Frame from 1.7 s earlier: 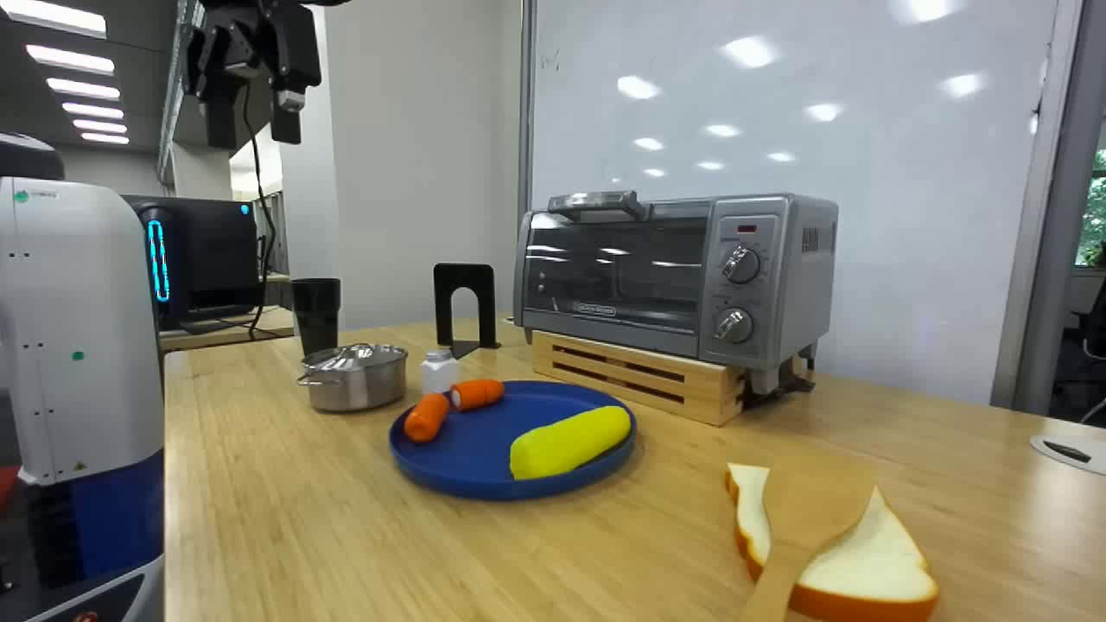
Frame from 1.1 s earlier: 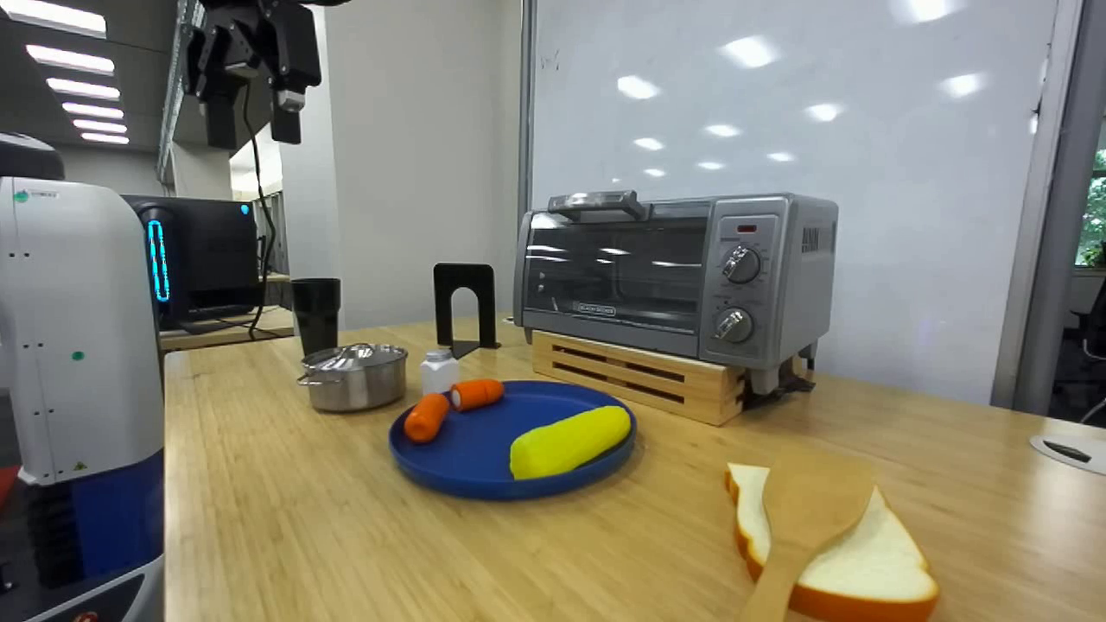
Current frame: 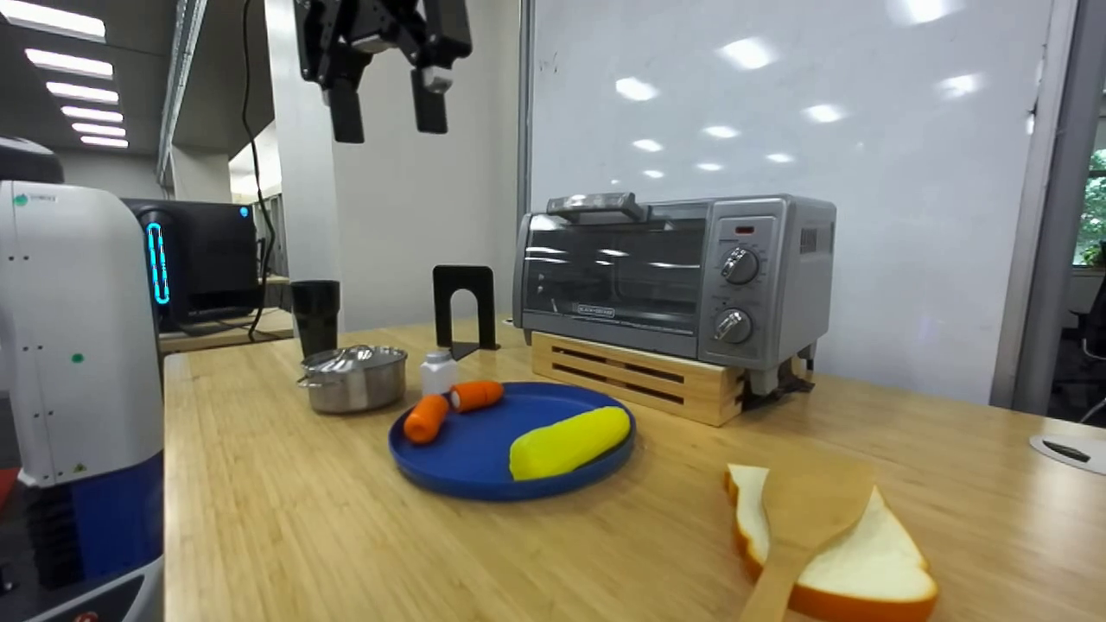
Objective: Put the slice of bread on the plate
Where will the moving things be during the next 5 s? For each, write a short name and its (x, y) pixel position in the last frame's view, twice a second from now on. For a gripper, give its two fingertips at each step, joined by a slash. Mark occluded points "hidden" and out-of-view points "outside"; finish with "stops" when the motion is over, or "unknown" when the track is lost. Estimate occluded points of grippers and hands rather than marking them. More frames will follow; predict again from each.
gripper: (436, 131)/(356, 141) (512, 275)/(421, 252) (516, 288)/(426, 263) (517, 288)/(426, 262) (517, 288)/(426, 262) (572, 330)/(473, 294) (666, 422)/(550, 381) (714, 481)/(579, 437) (778, 534)/(609, 479) (803, 562)/(636, 503) (798, 567)/(635, 508)

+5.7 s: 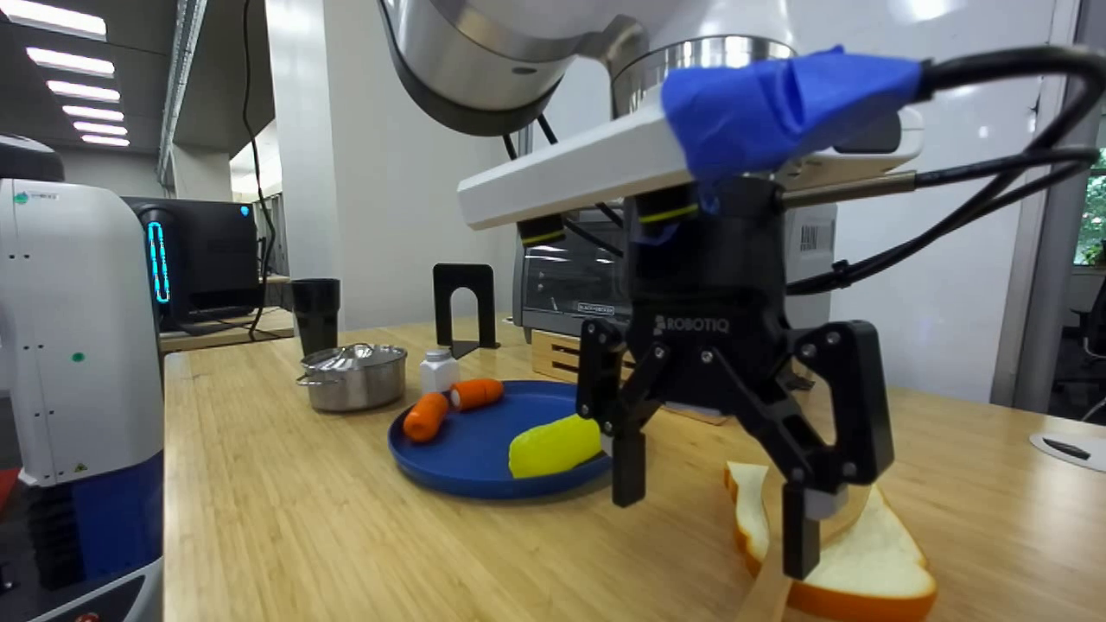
wooden spatula: (802, 525) (802, 525) (802, 525) (802, 525) (802, 525) (816, 526) (808, 514) (743, 484) (667, 472) (619, 480) (602, 494)
gripper: (797, 566)/(634, 508) (788, 569)/(631, 512) (841, 603)/(667, 538) outside/(682, 571) outside/(724, 595) outside (842, 618)/(798, 604) (759, 508)/(721, 505) (683, 473)/(650, 472) (621, 485)/(590, 482) (611, 500)/(581, 492)

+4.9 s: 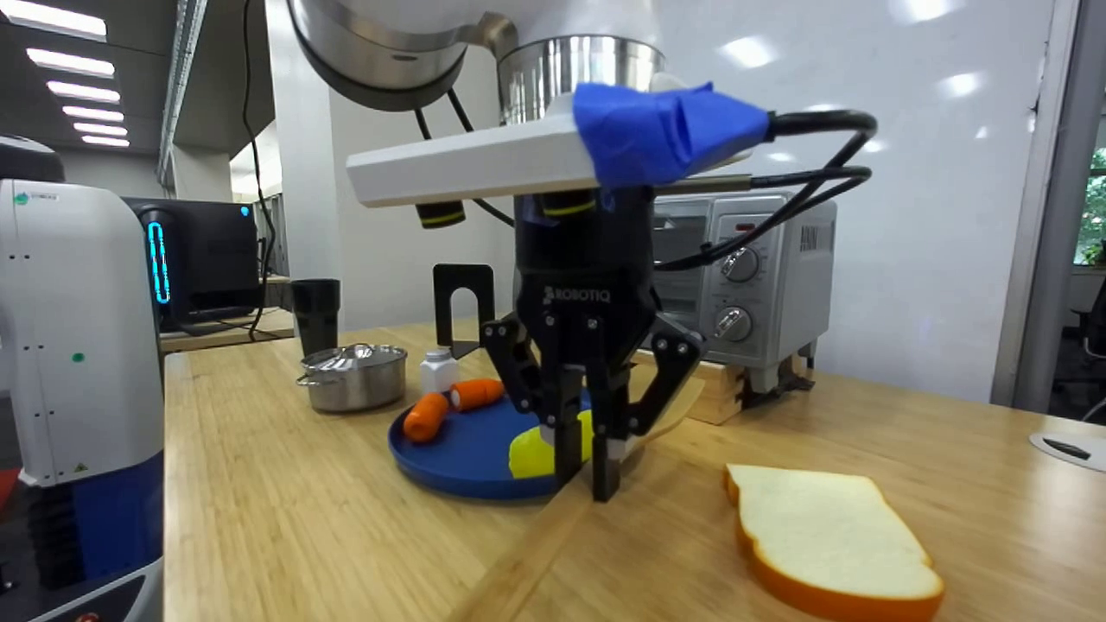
wooden spatula: (584, 486) (652, 517) stops
gripper: (604, 494)/(574, 487) (662, 543)/(630, 532) (685, 542)/(655, 534) (677, 529)/(649, 524) (663, 538)/(633, 533) (701, 545)/(603, 529) (758, 501)/(610, 497) (800, 465)/(656, 474) (801, 483)/(664, 491) (814, 501)/(677, 507) (840, 500)/(701, 510)

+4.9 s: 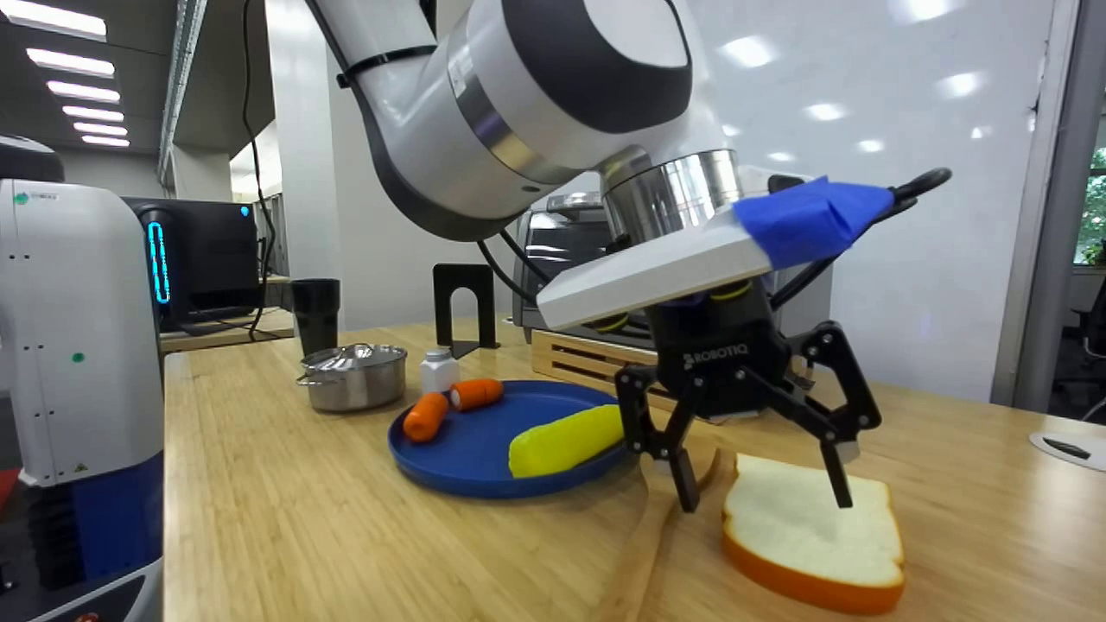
slice of bread: (814, 532) (814, 532) (814, 532) (819, 533) (827, 534) (856, 540) (922, 543) (879, 471) (757, 411) (618, 382) (545, 370)
gripper: (833, 499)/(695, 508) (856, 504)/(715, 515) (848, 498)/(716, 513) (815, 499)/(712, 512) (793, 509)/(742, 516) (794, 514)/(772, 516) (854, 510)/(830, 513) (812, 436)/(790, 442) (707, 386)/(691, 391) (577, 362)/(563, 367) (515, 353)/(503, 357)

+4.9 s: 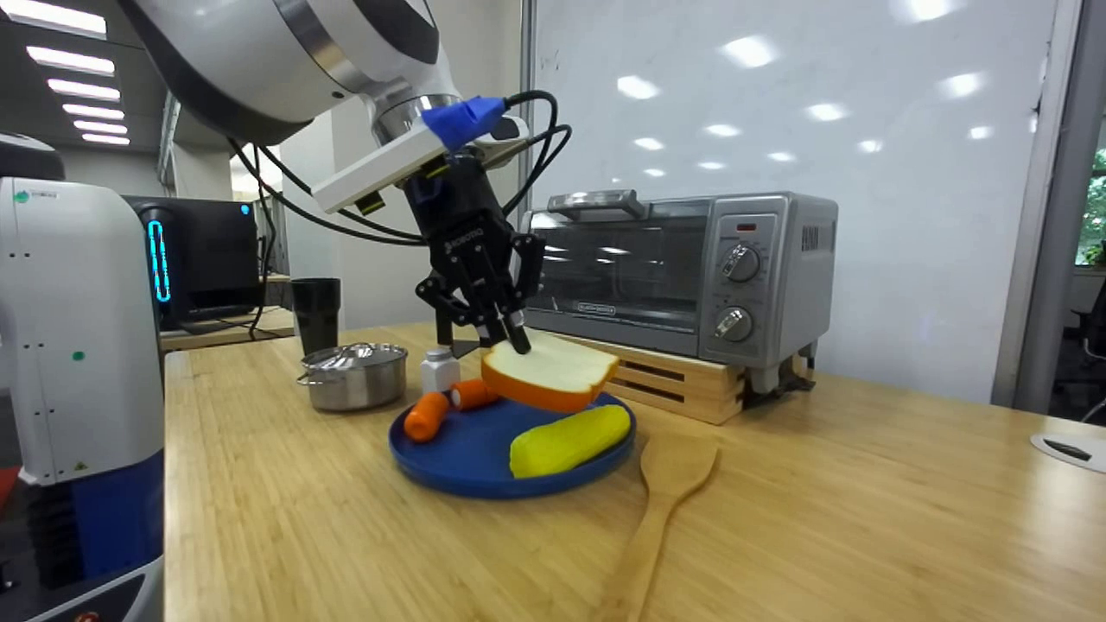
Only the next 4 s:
slice of bread: (550, 370) (521, 374) (528, 388) (533, 398) (531, 410) stops
gripper: (520, 353)/(508, 358) (497, 356)/(486, 359) (508, 371)/(498, 373) (512, 379)/(502, 380) (511, 395)/(493, 396) (526, 387)/(473, 392) (513, 354)/(448, 370) (464, 291)/(393, 309) (487, 231)/(390, 246)

